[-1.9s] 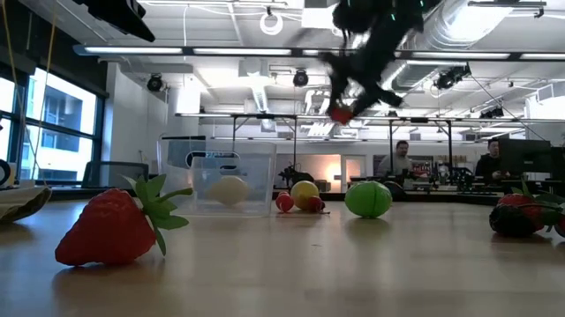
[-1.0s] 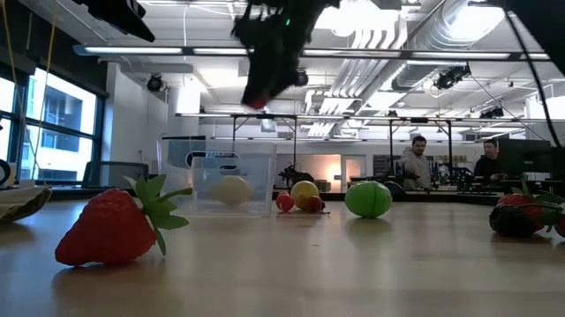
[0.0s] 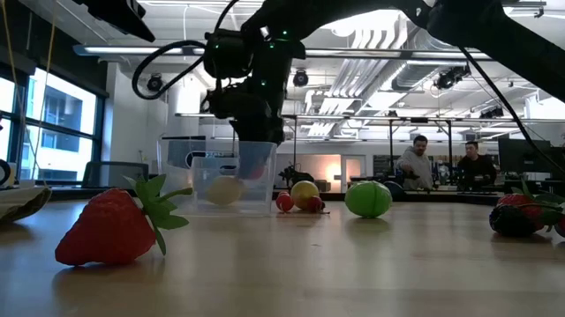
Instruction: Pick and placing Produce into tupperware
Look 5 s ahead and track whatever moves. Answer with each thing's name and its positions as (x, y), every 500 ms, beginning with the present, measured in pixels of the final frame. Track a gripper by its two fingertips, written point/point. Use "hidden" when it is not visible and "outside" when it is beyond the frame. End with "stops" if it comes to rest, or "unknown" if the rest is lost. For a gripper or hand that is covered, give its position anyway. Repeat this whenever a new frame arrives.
red round fruit: (254, 170) (253, 178) (248, 183) (236, 194) hidden hidden hidden hidden hidden hidden hidden
pale yellow lemon: (224, 190) (218, 190) (209, 190) (215, 190) (230, 191) stops
robot's right gripper: (245, 176)/(251, 178) (243, 186)/(248, 188) (237, 186)/(244, 188) (232, 185)/(240, 187) (242, 117)/(257, 123) (301, 96)/(324, 99) (347, 85)/(375, 89) (369, 126)/(403, 136) (354, 142)/(400, 154) (341, 174)/(399, 184) (336, 196)/(396, 204)

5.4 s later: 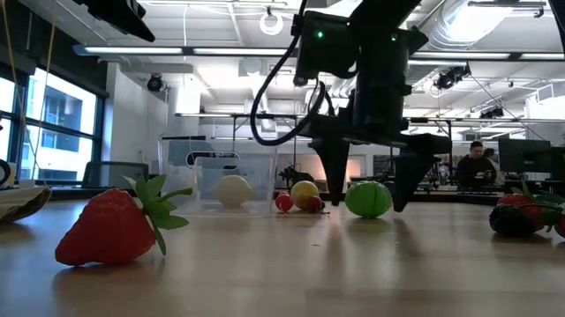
green toy vegetable: (368, 199) (368, 199) (367, 199) (365, 198) (354, 177) (316, 100) (287, 106) (258, 112) (238, 127) (232, 155) (226, 175)
robot's right gripper: (336, 207)/(396, 212) (338, 209)/(389, 214) (342, 209)/(388, 214) (345, 209)/(380, 213) (337, 192)/(371, 199) (291, 66)/(311, 88) (259, 16)/(272, 42) (241, 71)/(255, 83) (218, 149)/(235, 153) (216, 169)/(231, 172) (216, 178)/(231, 180)

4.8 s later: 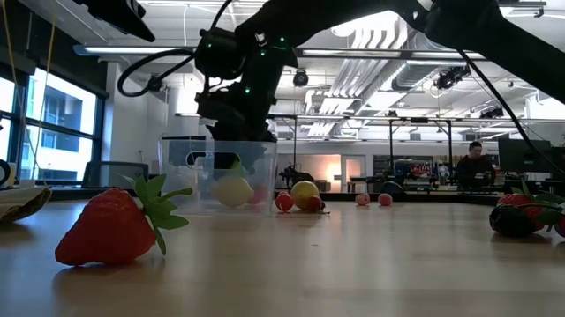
green toy vegetable: (228, 172) (222, 179) (217, 187) (214, 190) stops
pale yellow lemon: (233, 191) (228, 191) (224, 190) (222, 190) stops
robot's right gripper: (218, 179)/(233, 181) (216, 178)/(231, 180) (214, 177)/(232, 180) (215, 168)/(235, 175) (234, 115)/(254, 125) (246, 100)/(267, 112) (232, 89)/(253, 101) (206, 92)/(226, 106) (219, 88)/(233, 101) (251, 72)/(257, 84) (357, 99)/(369, 106)

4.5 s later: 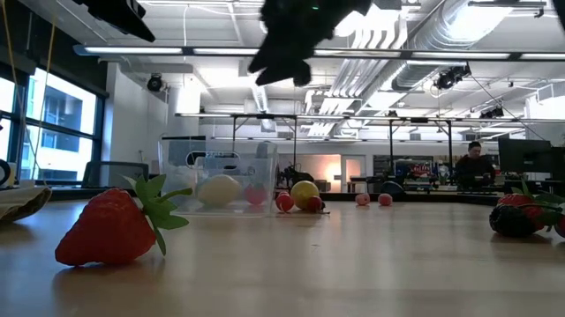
robot's right gripper: (251, 72)/(257, 84) (357, 99)/(369, 106) (381, 140)/(395, 142) (377, 182)/(393, 182) (378, 184)/(394, 185) (378, 191)/(395, 191) (377, 196)/(394, 196) (377, 204)/(394, 204) (377, 204)/(393, 204) (378, 204)/(394, 204) (378, 203)/(388, 204)

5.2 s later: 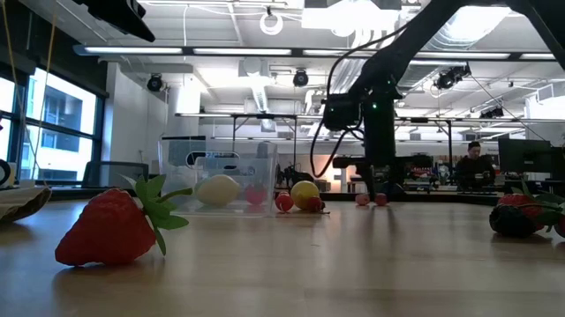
small dark pink fruit: (380, 199) (356, 170) (305, 81) (266, 67) (245, 132) (245, 174) (245, 181) (242, 195) stops
robot's right gripper: (376, 203)/(386, 203) (355, 180)/(364, 182) (297, 79)/(304, 82) (260, 49)/(263, 56) (237, 139)/(241, 143) (240, 180)/(243, 182) (243, 186)/(245, 187) (237, 184)/(242, 186) (229, 140)/(236, 145) (242, 100)/(252, 108) (297, 112)/(309, 121)

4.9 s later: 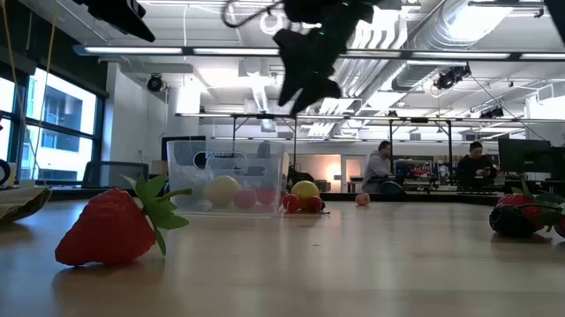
small light pink fruit: (363, 199) (363, 199) (363, 199) (363, 199) (363, 199) (363, 199) (363, 199) (363, 199) (350, 193) (313, 106) (272, 78)
robot's right gripper: (280, 107)/(291, 116) (342, 144)/(357, 149) (351, 175)/(369, 177) (354, 195)/(372, 196) (353, 197)/(374, 199) (351, 204)/(371, 206) (352, 204)/(371, 205) (355, 205)/(367, 205) (343, 197)/(353, 199) (306, 108)/(313, 113) (273, 36)/(274, 43)

